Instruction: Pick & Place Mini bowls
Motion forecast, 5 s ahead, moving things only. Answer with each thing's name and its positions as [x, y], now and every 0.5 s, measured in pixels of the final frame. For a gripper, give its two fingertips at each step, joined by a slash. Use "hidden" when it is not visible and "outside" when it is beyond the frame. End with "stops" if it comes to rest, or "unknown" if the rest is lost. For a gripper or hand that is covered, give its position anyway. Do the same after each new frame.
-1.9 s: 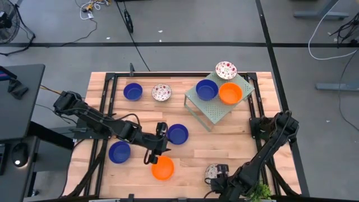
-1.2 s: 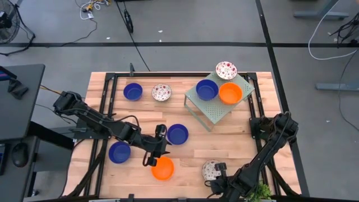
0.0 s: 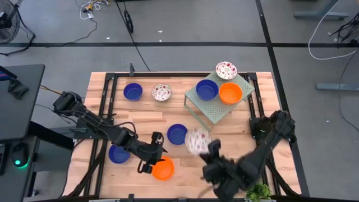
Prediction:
white floral bowl: [198, 141] [219, 73] [222, 71] [225, 68] stops
robot's left gripper: [167, 152]/[165, 160] [167, 154]/[165, 161] [166, 154]/[164, 162] [166, 154]/[164, 161] [166, 154]/[164, 161] [166, 154]/[164, 161] [166, 154]/[164, 161] [166, 154]/[164, 161] [166, 153]/[164, 160] [161, 158]/[159, 166] [152, 135]/[153, 140]
robot's right gripper: [200, 153]/[200, 153] [216, 85]/[216, 84] [222, 74]/[222, 74] [222, 76]/[222, 76] [223, 76]/[223, 76] [222, 78]/[222, 77] [221, 79]/[222, 77] [222, 81]/[225, 75] [201, 122]/[202, 117] [182, 152]/[182, 149] [179, 148]/[179, 142]

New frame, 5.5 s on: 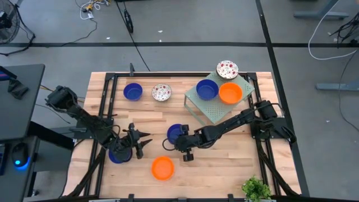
blue bowl: [178, 134] [176, 140] [192, 97] [200, 92] [206, 88] stops
robot's left gripper: [151, 135]/[152, 140] [151, 135]/[153, 140] [151, 135]/[153, 140] [151, 135]/[153, 140] [151, 135]/[153, 140] [151, 135]/[153, 140] [151, 135]/[153, 140] [151, 135]/[153, 140] [151, 137]/[153, 142] [157, 164]/[155, 170] [157, 176]/[154, 182]
robot's right gripper: [177, 146]/[177, 142] [177, 151]/[177, 150] [191, 109]/[191, 109] [202, 96]/[202, 95] [203, 95]/[203, 95] [203, 95]/[204, 95] [203, 97]/[204, 94] [191, 116]/[192, 112] [189, 175]/[188, 175] [187, 181]/[187, 180] [187, 179]/[187, 179]

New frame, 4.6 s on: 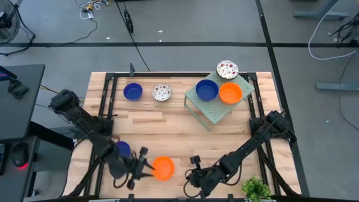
orange bowl: [163, 168] [163, 167] [165, 166] [174, 165] [178, 165] [178, 166] [182, 168] [188, 172] [212, 128] [232, 92] [233, 88]
robot's left gripper: [156, 170]/[153, 176] [158, 175]/[155, 181] [159, 175]/[159, 176] [170, 175]/[170, 176] [173, 177]/[172, 177] [173, 177]/[172, 177] [174, 175]/[173, 176] [174, 169]/[172, 174] [171, 163]/[169, 169] stops
robot's right gripper: [187, 179]/[187, 179] [187, 179]/[187, 179] [186, 179]/[185, 179] [181, 183]/[179, 177] [182, 181]/[180, 176] [181, 182]/[179, 175] [182, 180]/[181, 176] [191, 184]/[191, 184] [212, 139]/[212, 139] [226, 100]/[226, 100] [227, 96]/[227, 96]

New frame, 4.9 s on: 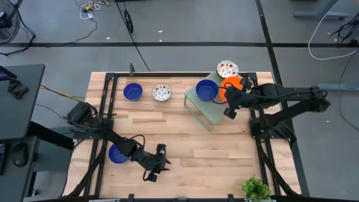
blue bowl: [119, 152] [119, 152] [119, 152] [119, 152] [119, 152] [119, 152] [119, 152] [127, 153] [172, 138] [198, 104] [207, 87]
robot's left gripper: [171, 164]/[169, 169] [170, 165]/[169, 171] [170, 165]/[169, 171] [170, 165]/[169, 170] [170, 165]/[168, 170] [140, 161]/[139, 167] [118, 159]/[119, 166] [130, 164]/[130, 165] [170, 149]/[170, 150] [198, 108]/[198, 108] [205, 96]/[205, 97]
robot's right gripper: [226, 96]/[227, 96] [225, 97]/[226, 97] [224, 98]/[224, 98] [219, 98]/[222, 93] [200, 148]/[200, 142] [197, 171]/[197, 168] [196, 171]/[196, 169] [195, 170]/[195, 168] [204, 177]/[204, 174] [204, 174]/[204, 172] [206, 177]/[206, 174]

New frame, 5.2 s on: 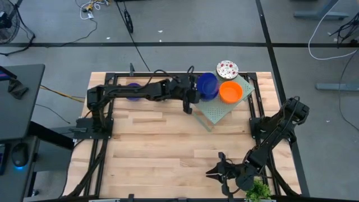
white floral bowl: [162, 93] [162, 93] [162, 93] [162, 93] hidden [162, 93] [162, 93] [162, 94] [163, 95] [170, 143] [169, 170]
robot's left gripper: [204, 95]/[204, 96] [203, 95]/[203, 96] [203, 94]/[202, 97] [206, 92]/[205, 98] [171, 97]/[171, 101] [160, 101]/[160, 105] [161, 99]/[162, 106] [161, 100]/[162, 104] [163, 105]/[163, 106] [165, 148]/[165, 148] [159, 175]/[159, 176]
robot's right gripper: [206, 177]/[206, 174] [206, 177]/[206, 174] [206, 177]/[206, 174] [206, 176]/[206, 174] [207, 176]/[206, 173] [207, 175]/[206, 173] [205, 172]/[205, 170] [205, 172]/[205, 170] [205, 172]/[205, 170] [199, 177]/[199, 174] [187, 179]/[185, 172]

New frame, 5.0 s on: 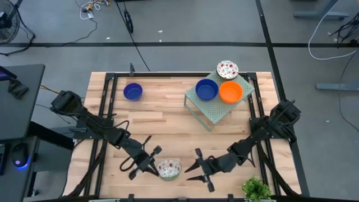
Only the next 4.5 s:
white floral bowl: [169, 170] [169, 171] [169, 171] [170, 171] [170, 171] [173, 168] [182, 159] [198, 143] [214, 120] [226, 71]
robot's left gripper: [159, 175]/[159, 176] [159, 176]/[159, 176] [159, 176]/[159, 177] [160, 176]/[160, 176] [160, 176]/[160, 176] [163, 173]/[162, 174] [168, 163]/[165, 169] [170, 155]/[168, 161] [179, 159]/[178, 164] [180, 156]/[179, 161]
robot's right gripper: [187, 179]/[185, 172] [181, 179]/[178, 171] [179, 178]/[175, 171] [179, 181]/[176, 174] [179, 182]/[176, 176] [179, 180]/[179, 179] [184, 175]/[184, 175] [204, 176]/[204, 176] [213, 128]/[213, 128] [225, 74]/[225, 74]

